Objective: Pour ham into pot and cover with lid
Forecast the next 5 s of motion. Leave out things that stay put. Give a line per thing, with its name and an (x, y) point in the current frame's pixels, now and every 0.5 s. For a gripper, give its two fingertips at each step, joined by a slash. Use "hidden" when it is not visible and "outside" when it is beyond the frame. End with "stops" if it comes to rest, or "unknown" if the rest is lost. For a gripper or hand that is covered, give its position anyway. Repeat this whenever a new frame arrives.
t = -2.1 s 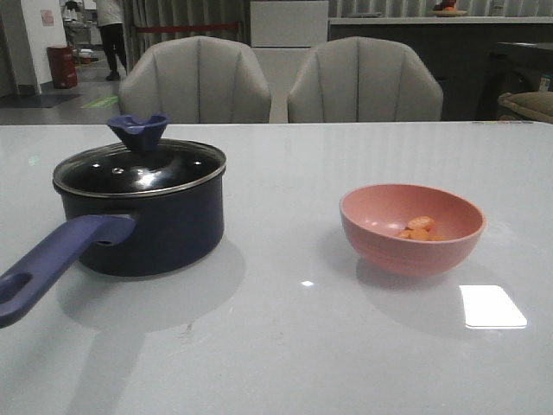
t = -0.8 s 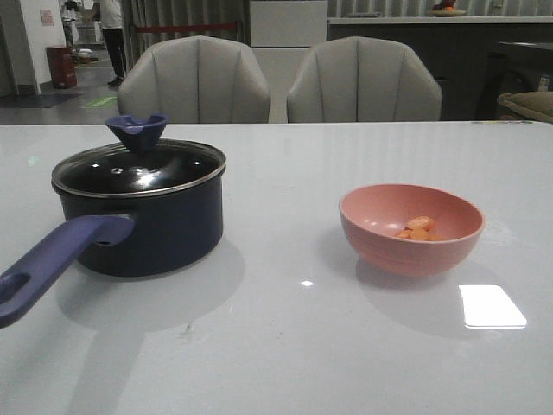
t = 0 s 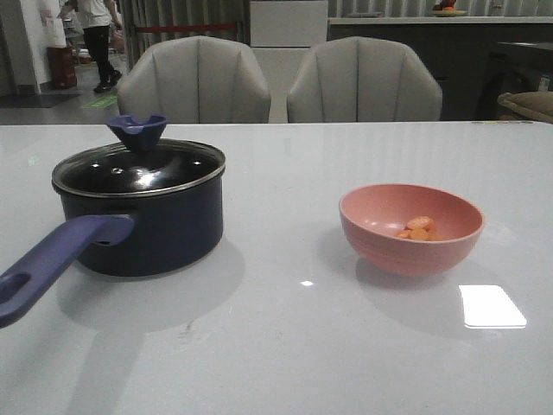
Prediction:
glass lid with blue knob: (139, 163) (139, 163) (139, 163) (139, 163) (139, 163) (139, 163) (139, 163) (112, 138) (73, 108) (8, 165) (4, 236)
left gripper: outside outside outside (2, 55)/(44, 57) (83, 96)/(168, 99) (100, 132)/(182, 137) (106, 139)/(178, 143) (79, 114)/(151, 118) (41, 79)/(116, 84) outside outside

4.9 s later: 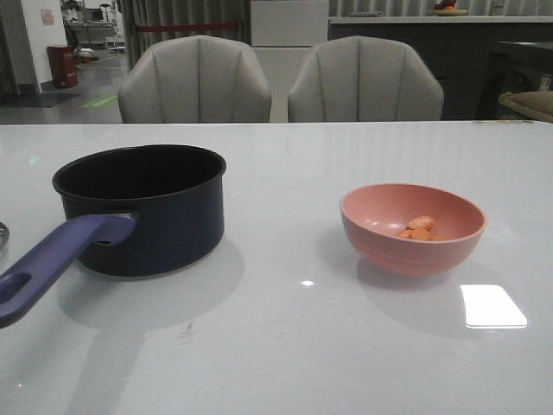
right gripper: outside outside outside outside outside outside outside outside (534, 165)/(551, 175) (511, 179)/(531, 187) (473, 204)/(494, 209)

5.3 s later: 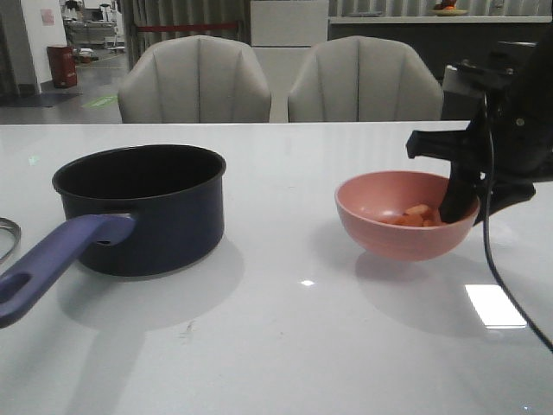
pink bowl: (407, 215) (307, 140) (206, 64) (147, 36) (132, 40) (131, 42) (131, 43) (139, 31) (235, 37) (384, 116) (424, 215)
orange ham slices: (416, 221) (313, 154) (211, 87) (158, 70) (149, 86) hidden hidden hidden hidden hidden hidden
right gripper: (449, 219)/(471, 222) (350, 140)/(372, 144) (250, 61)/(273, 66) (170, 32)/(191, 36) (141, 51)/(160, 52) (137, 58)/(156, 59) (131, 51)/(152, 53) outside outside (417, 109)/(440, 110) (458, 208)/(478, 206)

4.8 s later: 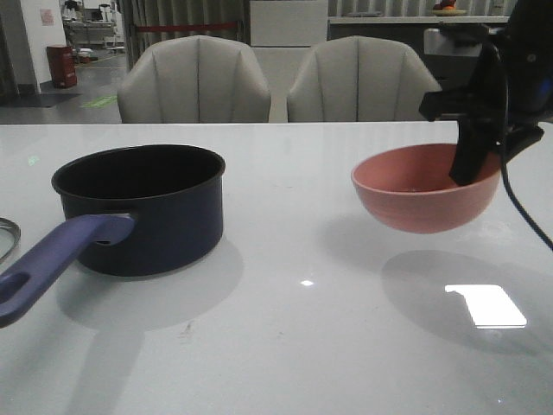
pink bowl: (426, 188) (424, 223) stops
right gripper: (461, 181)/(481, 179) (463, 166)/(490, 166) (472, 84)/(512, 89) outside outside outside outside outside outside outside outside

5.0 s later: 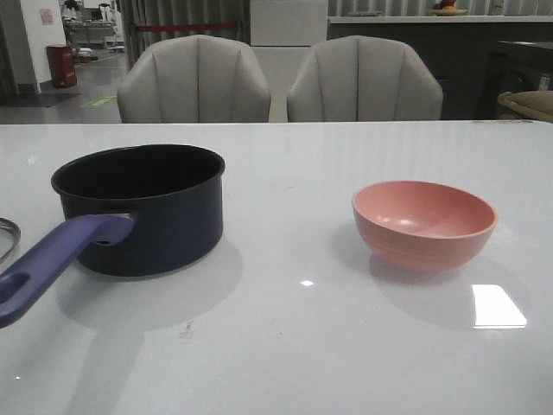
glass lid with blue knob: (8, 239) (8, 239) (9, 239) (13, 186) (16, 132) (118, 126) (130, 146) (134, 151) (134, 154) (137, 164) (137, 164)
left gripper: outside outside outside outside (0, 100)/(22, 102) (84, 105)/(151, 108) (97, 127)/(163, 129) (103, 132)/(168, 135) (105, 133)/(170, 136) (103, 125)/(175, 130) (98, 103)/(172, 109)

